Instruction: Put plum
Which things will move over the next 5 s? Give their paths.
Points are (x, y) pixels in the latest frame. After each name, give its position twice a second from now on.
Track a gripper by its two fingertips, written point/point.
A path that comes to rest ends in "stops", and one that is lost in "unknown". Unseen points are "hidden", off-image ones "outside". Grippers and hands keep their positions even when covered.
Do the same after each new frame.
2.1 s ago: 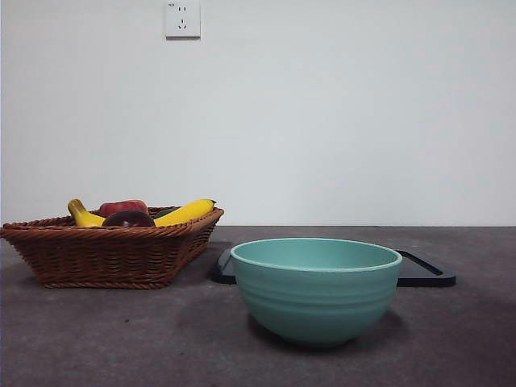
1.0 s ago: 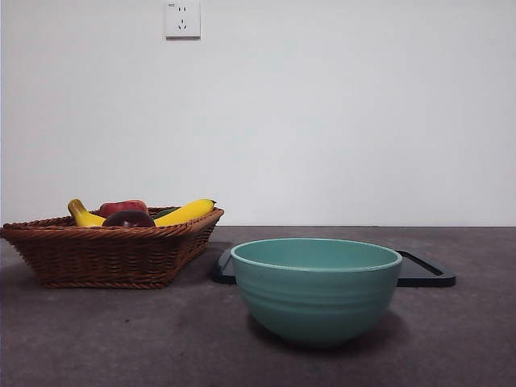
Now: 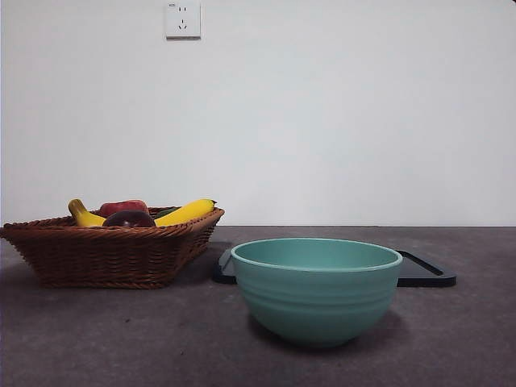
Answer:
dark red plum: (129, 233) (129, 233) (129, 233) (129, 233) (129, 233) (132, 212) (191, 136) (287, 180) (314, 251) (319, 273) (321, 279)
left gripper: outside outside (32, 68)/(87, 28) (90, 178)/(144, 165) (99, 234)/(152, 230) (107, 224)/(155, 222) (172, 155)/(219, 139) (263, 197)/(317, 191) (288, 261)/(345, 269) (287, 271)/(349, 283) (262, 185)/(318, 182)

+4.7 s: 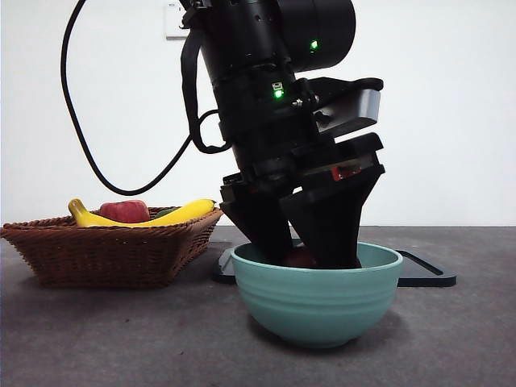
dark red plum: (321, 279) (321, 279) (321, 279) (321, 279) (321, 279) (321, 279) (314, 244) (312, 220) (318, 232) (319, 236) (319, 236)
teal bowl: (316, 291) (316, 291) (316, 291) (316, 291) (316, 291) (316, 291) (308, 254) (308, 226) (314, 239) (315, 244) (315, 244)
left gripper: (285, 271)/(351, 285) (246, 132)/(295, 119) (130, 82)/(145, 45) (59, 48)/(51, 0) (58, 44)/(50, 0) stops
right gripper: outside outside outside outside (420, 118)/(466, 161) (360, 245)/(390, 255) (350, 233)/(362, 234) (346, 213)/(354, 215) (345, 225)/(360, 228) (378, 108)/(399, 116) (463, 18)/(480, 32)

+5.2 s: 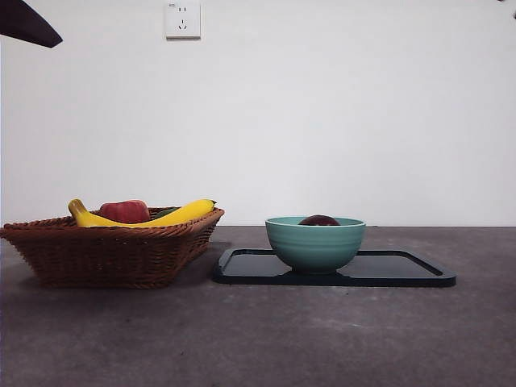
dark red plum: (319, 236) (319, 236) (319, 236) (319, 236) (319, 236) (319, 236) (319, 236) (321, 212) (280, 151) (177, 95) (116, 141)
left gripper: (58, 44)/(50, 0) (59, 44)/(52, 0) (121, 50)/(132, 2) (246, 95)/(289, 61) (292, 180)/(332, 167) (301, 216)/(339, 212) (308, 233)/(343, 231) (311, 207)/(342, 204) (268, 144)/(302, 139) (161, 87)/(199, 81) (101, 130)/(140, 126)
right gripper: (501, 0)/(514, 16) (514, 26)/(514, 42) stops

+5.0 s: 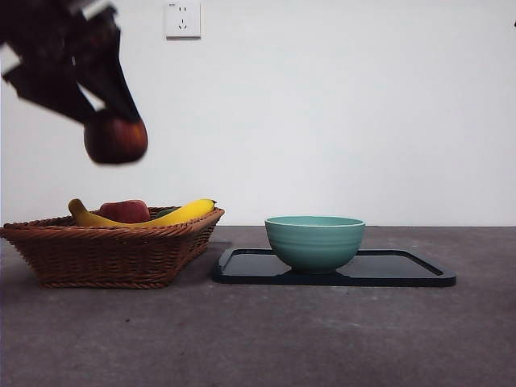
dark red plum: (115, 137) (125, 227) (129, 234) stops
teal bowl: (315, 244) (315, 244) (315, 244) (315, 244) (315, 244) (315, 244) (315, 244) (315, 244) (317, 244) (325, 185) (335, 118)
left gripper: (100, 126)/(139, 122) (114, 222)/(149, 220) (115, 230)/(152, 229) (110, 188)/(149, 175) (91, 76)/(129, 23) (58, 69)/(73, 0) stops
right gripper: (514, 26)/(514, 42) (514, 26)/(514, 42) (514, 26)/(514, 42) (514, 26)/(514, 42) (514, 26)/(514, 42) (514, 26)/(514, 42) (470, 32)/(499, 59) (386, 148)/(418, 164) (352, 219)/(370, 225) (362, 176)/(371, 179) (377, 107)/(388, 112)

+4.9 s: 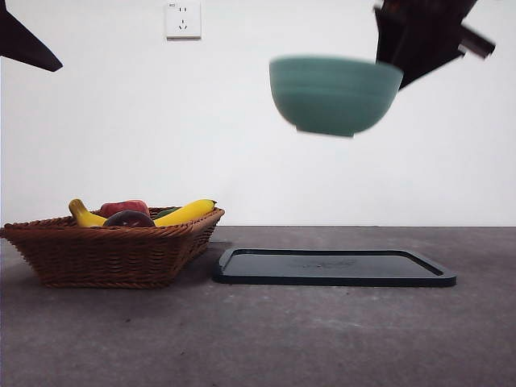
teal bowl: (335, 95) (335, 206) (334, 284) (331, 295) stops
left gripper: (58, 69)/(73, 0) (58, 69)/(73, 0) (58, 69)/(73, 0) (58, 69)/(73, 0) (58, 69)/(73, 0) (58, 69)/(73, 0) (61, 62)/(85, 0) (72, 37)/(78, 28) outside outside outside
right gripper: (377, 88)/(388, 93) (375, 183)/(388, 185) (372, 258)/(384, 261) (357, 268)/(393, 269) (373, 93)/(415, 110) outside outside outside outside outside outside

